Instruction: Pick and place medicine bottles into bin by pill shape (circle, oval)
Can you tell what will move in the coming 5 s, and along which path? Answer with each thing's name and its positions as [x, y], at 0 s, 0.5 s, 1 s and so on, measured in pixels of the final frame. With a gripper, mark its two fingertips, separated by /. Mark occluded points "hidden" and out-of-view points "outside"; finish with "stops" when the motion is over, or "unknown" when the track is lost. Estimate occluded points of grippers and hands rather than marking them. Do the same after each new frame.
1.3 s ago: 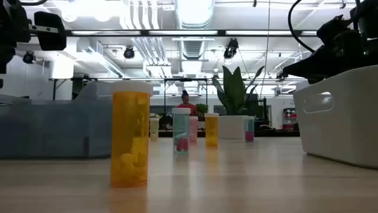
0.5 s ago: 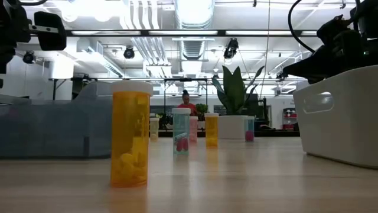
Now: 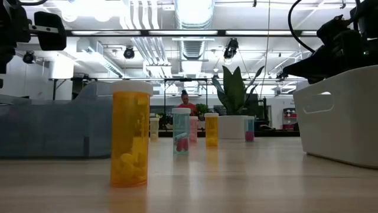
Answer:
robot's left gripper: outside outside outside outside outside outside outside [111, 47]/[111, 43] [92, 86]/[94, 84] [73, 92]/[76, 92] [68, 98]/[73, 98]
robot's right gripper: [284, 74]/[284, 74] [284, 74]/[284, 74] [284, 74]/[284, 74] [283, 70]/[283, 71] [280, 53]/[279, 54] [279, 55]/[279, 56] [280, 37]/[280, 38] [281, 32]/[281, 33] stops

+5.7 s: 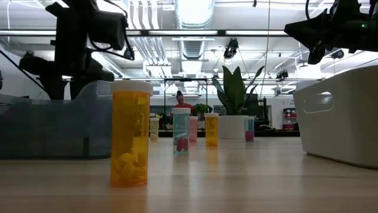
pink pill bottle: hidden hidden hidden hidden hidden hidden hidden hidden [64, 47] [63, 81] hidden
robot's left gripper: [60, 110]/[73, 112] [60, 113]/[73, 116] [65, 114]/[73, 116] [66, 115]/[73, 116] [65, 115]/[79, 117] [65, 123]/[75, 126] [73, 116]/[79, 117] [103, 71]/[106, 69] [66, 50]/[66, 44] [63, 85]/[63, 83] [53, 112]/[53, 113]

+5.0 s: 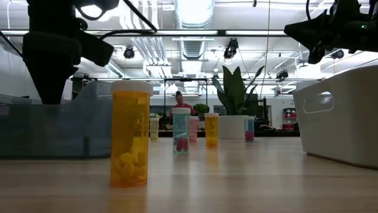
robot's left gripper: [53, 112]/[53, 113] [57, 117]/[57, 118] [58, 120]/[58, 122] [56, 123]/[56, 125] [54, 110]/[52, 112] [113, 53]/[108, 47] [172, 1]/outside outside outside [116, 1]/outside outside
robot's right gripper: [281, 35]/[280, 36] [281, 35]/[280, 36] [281, 35]/[281, 36] [281, 35]/[280, 36] [281, 35]/[280, 36] [281, 34]/[281, 35] [273, 16]/[272, 17] [240, 10]/[240, 11] [199, 15]/[199, 16] [173, 48]/[173, 48] [185, 80]/[186, 81]

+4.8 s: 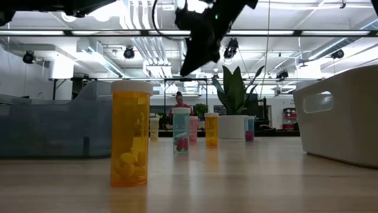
amber pill bottle: [211, 130] [211, 130] [211, 130] [211, 130] [211, 130] [211, 130] [211, 129] [187, 87] [157, 53] [132, 51] [110, 59]
robot's right gripper: [182, 76]/[182, 76] [187, 81]/[188, 82] [200, 90]/[200, 91] [211, 104]/[209, 103] [209, 114]/[208, 113] [207, 122]/[206, 121] [210, 127]/[209, 126] [184, 82]/[184, 87] [155, 46]/[157, 52] [130, 45]/[131, 50] [109, 56]/[111, 59]

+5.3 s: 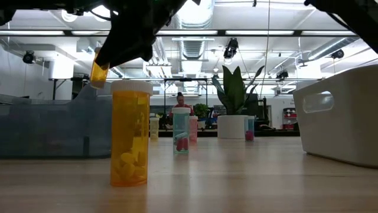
robot's left gripper: outside outside outside outside outside outside outside outside outside outside [122, 25]/[127, 19]
robot's right gripper: [100, 64]/[103, 67] [98, 66]/[101, 69] [90, 74]/[94, 76] [92, 96]/[95, 97] [105, 107]/[107, 107] [104, 107]/[108, 107] [108, 92]/[112, 93] [150, 56]/[151, 61] [203, 33]/[202, 36] [223, 18]/[222, 21] [247, 16]/[244, 19]

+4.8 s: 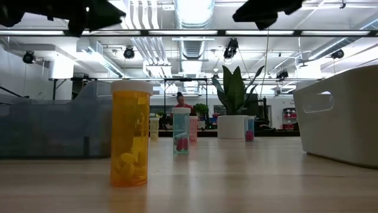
robot's left gripper: [121, 22]/[125, 16] [128, 28]/[134, 23] [132, 59]/[139, 57] [100, 92]/[107, 92] [89, 107]/[96, 109] [89, 112]/[96, 114] [88, 115]/[95, 117] [88, 121]/[95, 123] [88, 122]/[93, 123] [91, 110]/[94, 111] [121, 79]/[124, 79]
robot's right gripper: [236, 15]/[234, 18] [256, 14]/[253, 17] [264, 10]/[261, 12] [264, 11]/[261, 14] [265, 12]/[261, 15] [265, 16]/[262, 18] stops

